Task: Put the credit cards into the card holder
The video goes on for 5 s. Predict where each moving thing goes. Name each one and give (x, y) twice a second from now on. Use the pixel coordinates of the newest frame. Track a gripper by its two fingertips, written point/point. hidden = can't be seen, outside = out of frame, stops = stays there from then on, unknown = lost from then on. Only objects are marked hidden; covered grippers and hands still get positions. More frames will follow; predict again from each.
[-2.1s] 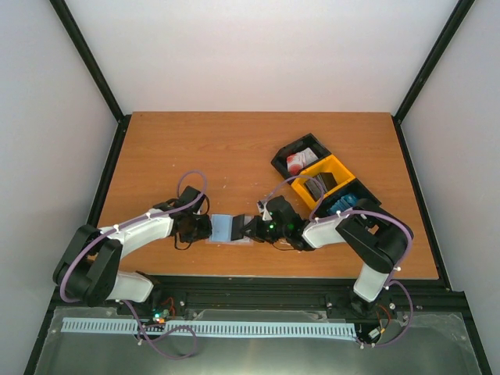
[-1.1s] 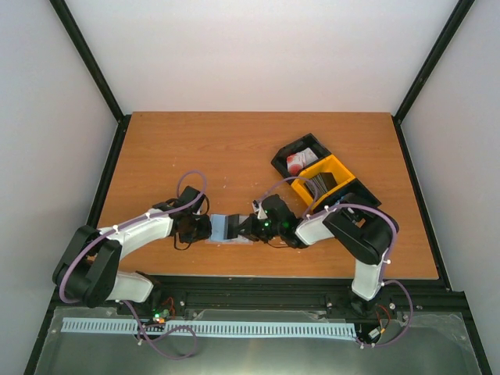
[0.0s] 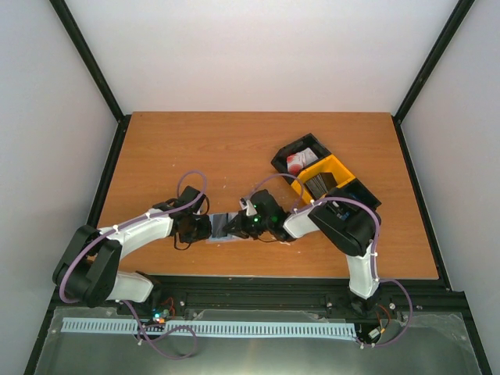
robot's left gripper: (206, 235)/(210, 234) (206, 233)/(209, 232) (205, 229)/(208, 228) (209, 222)/(214, 220) (210, 222)/(220, 218) (211, 225)/(222, 219) (215, 226)/(224, 220) (218, 229)/(221, 226) (219, 225)/(219, 225) (215, 228)/(219, 225) (219, 226)/(224, 222)
robot's right gripper: (223, 230)/(224, 231) (220, 230)/(225, 232) (219, 229)/(225, 231) (220, 229)/(221, 229) (223, 229)/(223, 229) (223, 227)/(223, 227) (223, 227)/(223, 227) (224, 227)/(224, 228) (223, 226)/(228, 231) (230, 219)/(239, 223) (237, 207)/(248, 210)

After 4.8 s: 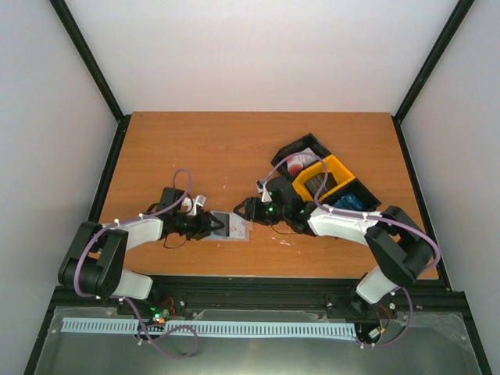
black credit card: (221, 224) (222, 224) (228, 223) (236, 224) stops
robot's left gripper: (218, 229)/(223, 225) (219, 223)/(224, 220) (233, 229)/(239, 226) (229, 212)/(239, 210) (229, 224)/(235, 223) (233, 219)/(240, 218) (217, 188)/(228, 186) (204, 188)/(216, 185) stops
robot's right gripper: (235, 210)/(245, 213) (242, 211)/(253, 214) (259, 207)/(271, 210) (303, 177)/(317, 182) (324, 177)/(338, 181) (338, 181)/(352, 185) (344, 194)/(357, 195) (345, 203)/(356, 204) (349, 208)/(356, 209) (356, 205)/(362, 206) (346, 204)/(356, 205)

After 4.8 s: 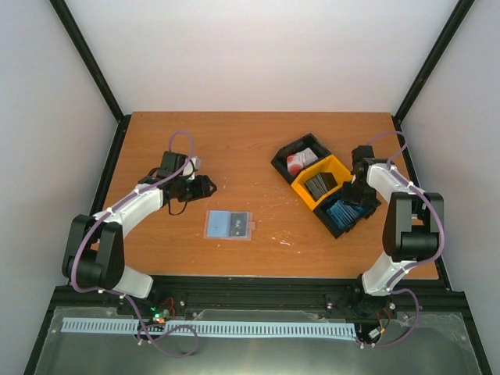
blue credit card: (356, 204) (356, 204) (359, 202) (361, 202) (364, 201) (366, 201) (365, 201) (361, 202) (336, 169) (256, 203) (242, 217)
robot's left gripper: (203, 191)/(215, 188) (203, 191)/(215, 188) (203, 192)/(215, 189) (203, 192)/(215, 189) (203, 192)/(215, 189) (203, 192)/(215, 189) (203, 192)/(215, 189) (203, 192)/(216, 189) (202, 196)/(218, 191) (199, 220)/(216, 212) (200, 227)/(212, 220)
robot's right gripper: (349, 204)/(358, 206) (346, 205)/(356, 207) (350, 201)/(358, 203) (355, 200)/(361, 201) (363, 199)/(368, 200) (364, 195)/(373, 194) (366, 196)/(369, 196) (367, 194)/(367, 194) (343, 170)/(343, 170) (256, 207)/(256, 207) (237, 223)/(237, 223)

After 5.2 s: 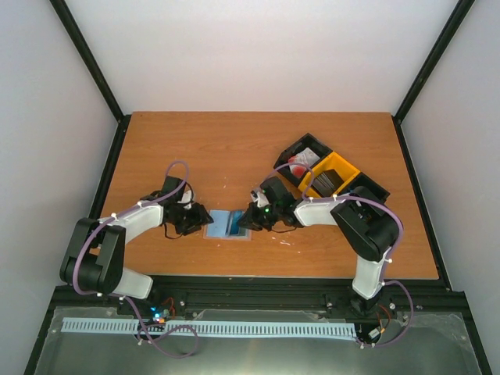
blue credit card: (237, 223) (239, 224) (239, 223) (237, 223) (233, 223) (225, 223) stops
robot's right gripper: (237, 225)/(237, 225) (239, 228)/(239, 228) (239, 224)/(239, 224) (236, 224)/(236, 224) (231, 225)/(232, 225) (223, 222)/(227, 225) (220, 221)/(225, 224) (222, 222)/(222, 222) (223, 222)/(227, 225) (238, 214)/(249, 216) (254, 227)/(265, 221)

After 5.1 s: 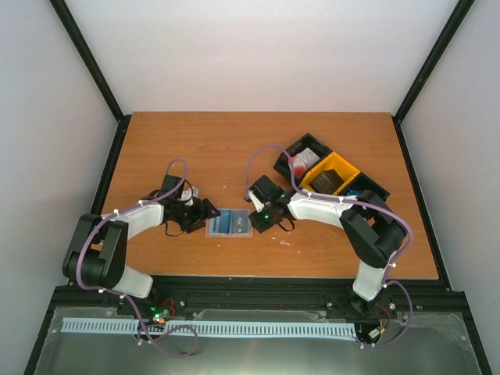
pink card holder: (230, 223) (230, 222) (230, 222) (239, 222) (242, 222) (246, 222) (246, 222) (244, 222) (238, 221) (228, 220) (223, 219)
black credit card: (241, 222) (241, 222) (241, 222) (249, 221) (253, 222) (257, 222) (257, 222) (255, 222) hidden hidden hidden
blue credit card: (223, 222) (224, 220) (225, 220) (232, 220) (236, 220) (239, 221) (240, 221) (238, 221) (233, 220) (226, 219) hidden
robot's left gripper: (204, 224)/(219, 214) (205, 220)/(220, 211) (207, 221)/(221, 210) (211, 220)/(223, 210) (212, 220)/(224, 210) (213, 220)/(224, 210) (213, 221)/(224, 210) (213, 221)/(224, 210) (213, 220)/(224, 210) (203, 218)/(216, 208) (187, 217)/(203, 207)
robot's right gripper: (253, 226)/(263, 219) (250, 226)/(255, 219) (252, 223)/(254, 220) (261, 220)/(270, 216) (268, 223)/(278, 222) (277, 223)/(282, 224) (276, 218)/(284, 220) (275, 221)/(275, 222) (252, 208)/(253, 208) (230, 204)/(230, 204) (209, 207)/(210, 208)

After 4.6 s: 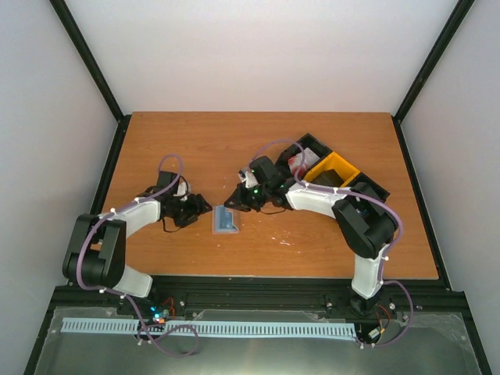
pink card holder: (226, 220) (222, 219) (222, 218) (222, 218) (222, 218) (221, 219) (221, 217) (226, 206) (231, 182) (228, 175) (223, 171)
robot's left gripper: (198, 218)/(212, 208) (186, 217)/(202, 207) (184, 209)/(200, 199) (201, 204)/(212, 198) (205, 220)/(215, 216) (202, 224)/(211, 220) (206, 222)/(213, 220) (205, 207)/(218, 203) (214, 183)/(226, 179) (221, 191)/(227, 189) (220, 182)/(221, 181)
robot's right gripper: (225, 205)/(225, 205) (207, 209)/(208, 209) (202, 207)/(211, 209) (223, 202)/(234, 205) (229, 217)/(241, 219) (225, 218)/(236, 220) (218, 220)/(225, 222) (229, 209)/(230, 209) (234, 189)/(235, 189) (229, 178)/(230, 179) (223, 176)/(225, 177)

